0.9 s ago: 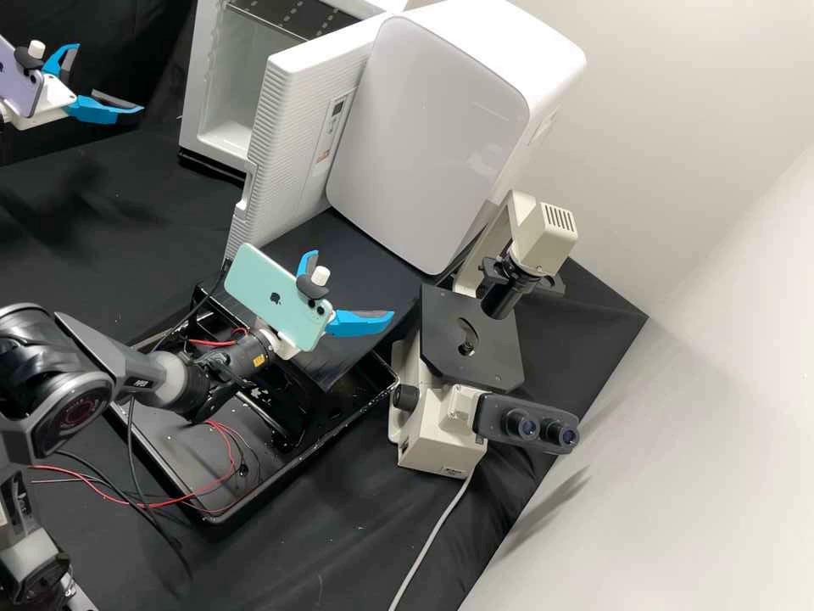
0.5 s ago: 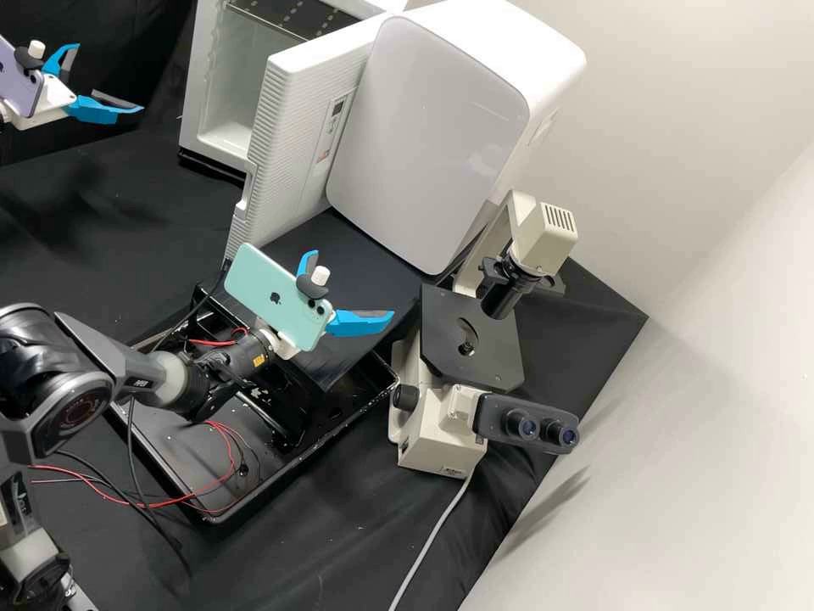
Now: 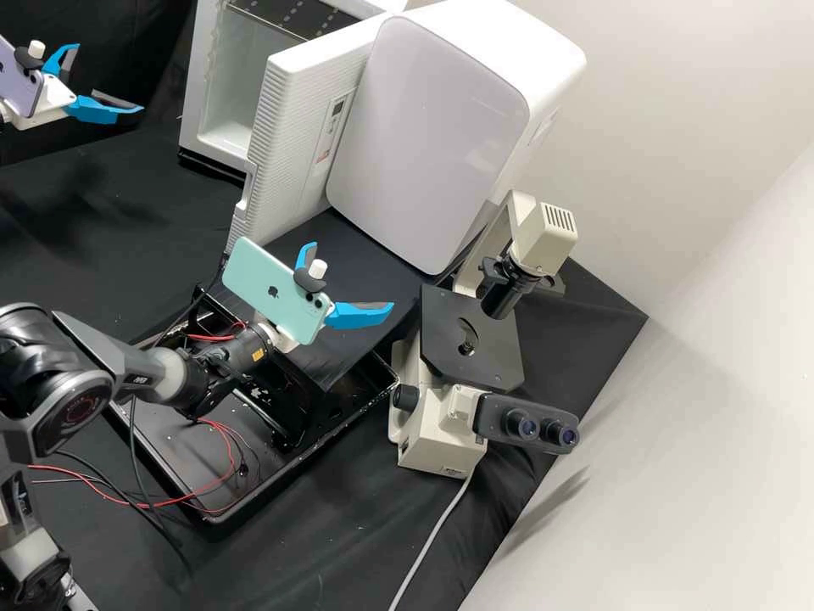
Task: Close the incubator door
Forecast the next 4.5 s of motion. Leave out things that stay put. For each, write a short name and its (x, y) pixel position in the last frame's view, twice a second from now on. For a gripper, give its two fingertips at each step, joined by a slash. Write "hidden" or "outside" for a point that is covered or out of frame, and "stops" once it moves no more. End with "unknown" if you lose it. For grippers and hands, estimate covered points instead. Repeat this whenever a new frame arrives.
white ribbed incubator door: (303, 135) (303, 135) (303, 135) (303, 135) (300, 134) (276, 117) (273, 106) (270, 94) stops
right gripper: (317, 242)/(393, 304) (337, 183)/(411, 237) (345, 131)/(405, 162) (355, 89)/(396, 104) (359, 85)/(384, 94) (333, 56)/(347, 61) (342, 55)/(352, 59) (351, 54)/(358, 56) (345, 75)/(351, 77) (317, 56)/(324, 59)

